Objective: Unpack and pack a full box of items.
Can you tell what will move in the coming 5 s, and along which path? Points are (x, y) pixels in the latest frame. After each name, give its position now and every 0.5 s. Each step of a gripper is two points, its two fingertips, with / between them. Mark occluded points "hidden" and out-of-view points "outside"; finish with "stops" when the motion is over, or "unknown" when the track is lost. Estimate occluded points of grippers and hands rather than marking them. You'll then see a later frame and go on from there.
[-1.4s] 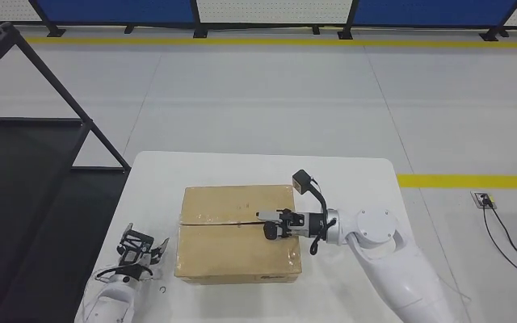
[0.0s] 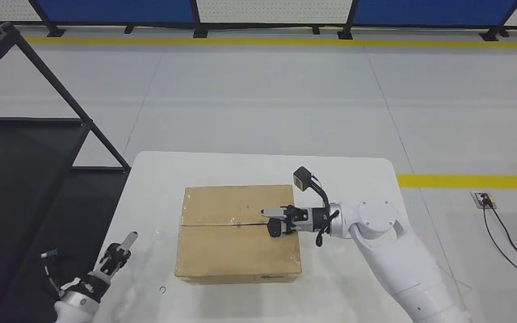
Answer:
clear tape strip: (170, 237) (169, 237) (168, 237) (168, 236) (169, 231) (168, 227) (170, 226) (167, 217) (170, 212) (167, 203) (180, 197)
robot's left gripper: (121, 248)/(135, 233) (142, 255)/(140, 232) (172, 263)/(144, 225) (179, 255)/(155, 220) (180, 239)/(151, 209) (169, 231)/(134, 209) (182, 233)/(150, 210) (158, 214)/(113, 203) (164, 206)/(123, 190) (156, 198)/(107, 186) (162, 190)/(109, 181)

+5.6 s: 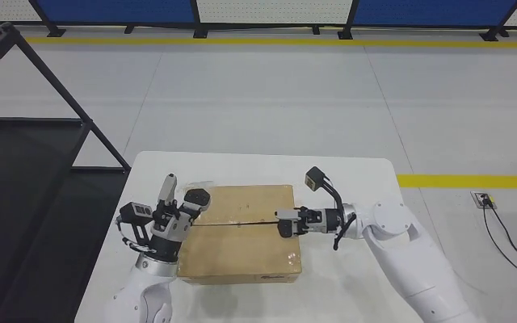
clear tape strip: (195, 191) (196, 206) (177, 215) (178, 215) (178, 214) (178, 212) (178, 212) (175, 214) (173, 217) (171, 219) (169, 221)
robot's left gripper: (202, 192)/(168, 176) (217, 200)/(193, 185) (130, 223)/(83, 211) (154, 250)/(128, 226) (169, 250)/(136, 224) (180, 237)/(146, 211) (151, 226)/(100, 215) (180, 232)/(143, 210) (175, 221)/(128, 206) (165, 219)/(111, 211) (164, 228)/(110, 224)

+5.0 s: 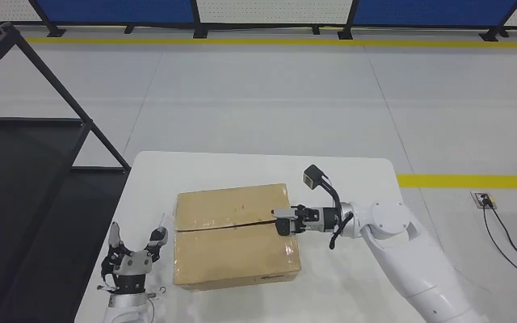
clear tape strip: (169, 221) (167, 221) (166, 220) (149, 216) (140, 216) (147, 219) (153, 213) (150, 204) (154, 205) (159, 206) (164, 206)
robot's left gripper: (164, 228)/(110, 224) (163, 223)/(108, 215) (162, 219)/(145, 213) (138, 212)/(137, 212) (95, 203)/(94, 203) (142, 205)/(142, 205) (143, 203)/(143, 202) (131, 165)/(130, 164) (135, 162)/(134, 162) (179, 136)/(178, 136) (212, 127)/(212, 127)
robot's right gripper: (274, 212)/(278, 224) (267, 214)/(273, 226) (268, 214)/(274, 226) (269, 213)/(274, 226) (270, 212)/(275, 225) (271, 198)/(277, 213) (276, 195)/(280, 210) (301, 176)/(280, 194) (298, 185)/(275, 204) (286, 186)/(265, 203) (288, 188)/(258, 211)

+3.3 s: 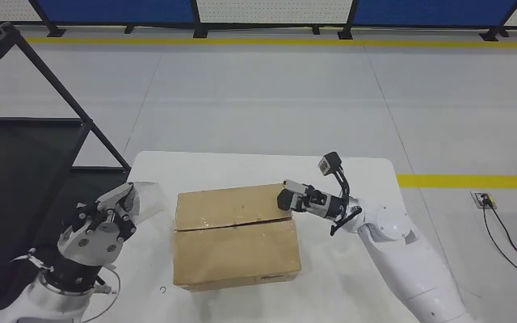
clear tape strip: (148, 203) (152, 204) (157, 205) (162, 206) (166, 207) (171, 208) (176, 209) (180, 210) (185, 210) (190, 211) (182, 209)
robot's left gripper: (134, 183)/(134, 182) (136, 164)/(135, 163) (160, 145)/(159, 144) (200, 130)/(199, 129) (222, 124)/(222, 124) (233, 123)/(232, 122) (221, 122)/(220, 122) (216, 139)/(147, 122) (164, 142)/(76, 137) (122, 192)/(43, 189) (130, 217)/(63, 215)
robot's right gripper: (286, 183)/(279, 198) (301, 176)/(280, 195) (294, 184)/(265, 205) (286, 187)/(261, 208) (291, 191)/(255, 212) (277, 194)/(258, 204) (278, 188)/(277, 188) (269, 181)/(269, 181) (252, 187)/(251, 187) (217, 192)/(217, 192) (171, 182)/(171, 183)

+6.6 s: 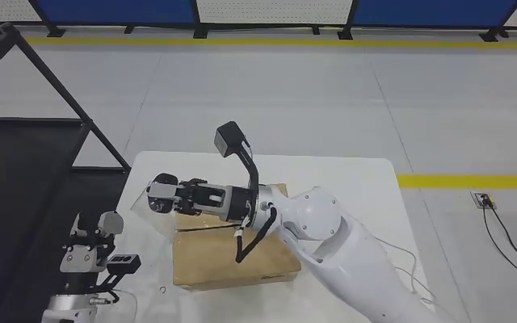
clear tape strip: (152, 212) (151, 215) (156, 213) (162, 209) (163, 208) (164, 207) (169, 207) (173, 207) (185, 211) (197, 215) (208, 219)
robot's left gripper: (120, 214)/(79, 216) (118, 216)/(118, 216) (130, 213)/(130, 213) (120, 214)/(120, 214) (115, 211)/(114, 211) (141, 212)/(141, 212) (161, 213)/(161, 213) (167, 214)/(167, 214) (177, 217)/(176, 217) (182, 219)/(182, 218) (183, 218)/(183, 218)
robot's right gripper: (147, 189)/(147, 189) (143, 193)/(143, 193) (150, 190)/(150, 190) (158, 189)/(158, 189) (162, 186)/(162, 187) (164, 187)/(164, 187) (171, 187)/(171, 187) (177, 191)/(177, 191) (190, 195)/(190, 195) (209, 198)/(209, 198) (231, 202)/(231, 202)

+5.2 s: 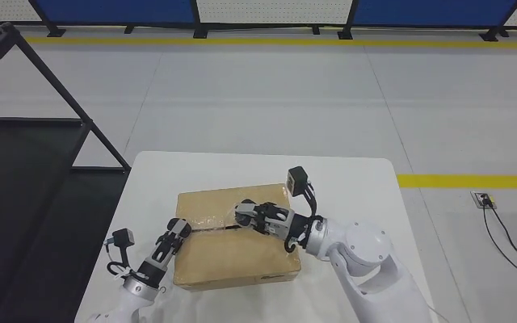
clear tape strip: (212, 221) (218, 223) (225, 224) (230, 224) (234, 224) stops
robot's left gripper: (184, 218)/(184, 218) (184, 219)/(184, 219) (185, 219)/(185, 219) (185, 218)/(185, 218) (186, 217)/(186, 217) (188, 218)/(188, 218) (191, 218)/(191, 218) (193, 219)/(193, 219) stops
robot's right gripper: (235, 206)/(235, 207) (250, 213)/(250, 213) (257, 205)/(262, 222) (267, 195)/(274, 221) (269, 192)/(279, 221) (265, 192)/(277, 217) (262, 199)/(277, 222) (252, 212)/(271, 218) (248, 213)/(273, 211) (254, 216)/(283, 214) (260, 213)/(282, 211)

